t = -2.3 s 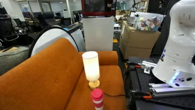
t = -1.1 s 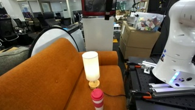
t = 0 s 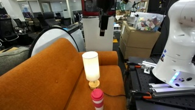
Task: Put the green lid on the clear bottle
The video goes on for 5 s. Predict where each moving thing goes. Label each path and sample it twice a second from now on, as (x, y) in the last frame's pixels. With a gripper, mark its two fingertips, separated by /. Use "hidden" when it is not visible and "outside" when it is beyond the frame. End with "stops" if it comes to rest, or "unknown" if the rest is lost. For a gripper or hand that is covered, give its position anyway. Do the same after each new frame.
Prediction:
gripper: (100, 27)/(101, 35) (99, 50)/(103, 60) (98, 58)/(104, 69) (99, 60)/(105, 71) (100, 80)/(110, 92) (96, 90)/(107, 102) (96, 90)/(107, 102) (92, 103)/outside outside outside outside

